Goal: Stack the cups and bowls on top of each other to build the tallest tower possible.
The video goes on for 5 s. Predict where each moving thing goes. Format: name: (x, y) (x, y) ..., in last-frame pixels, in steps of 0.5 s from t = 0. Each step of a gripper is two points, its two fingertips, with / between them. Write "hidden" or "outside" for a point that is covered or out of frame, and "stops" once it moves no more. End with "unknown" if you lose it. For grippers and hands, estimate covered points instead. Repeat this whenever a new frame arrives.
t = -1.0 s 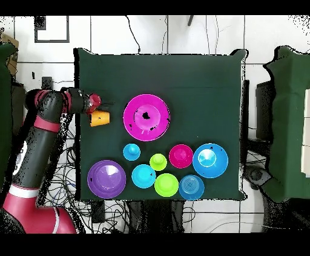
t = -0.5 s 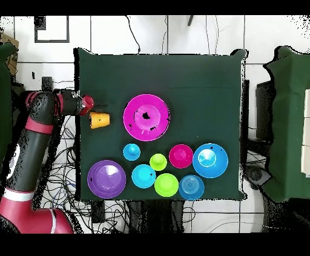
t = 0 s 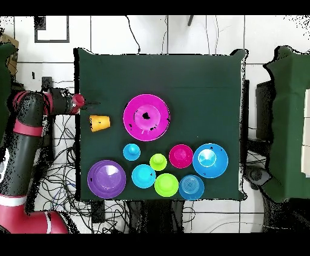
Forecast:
orange cup: (100, 123) (100, 123) (100, 123) (100, 123) (100, 123) (100, 123) (100, 123) (102, 120) (105, 115) stops
gripper: (99, 104)/(95, 108) (95, 104)/(91, 107) (85, 112)/(81, 115) (81, 119)/(78, 123) (85, 127)/(82, 131) (85, 136)/(82, 139) (90, 135)/(87, 138) (97, 131)/(94, 134) (105, 128)/(101, 131) stops

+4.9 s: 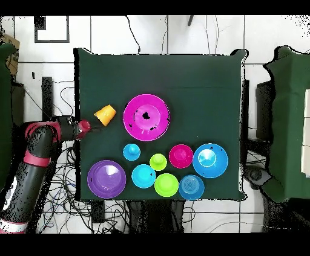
gripper: (103, 127)/(100, 130) (102, 127)/(99, 130) (97, 124)/(93, 127) (97, 124)/(93, 127) (100, 126)/(97, 129) (95, 120)/(94, 123) (93, 116)/(93, 120) (102, 118)/(101, 122) (110, 116)/(110, 121) (120, 115)/(120, 120) (117, 114)/(117, 119)

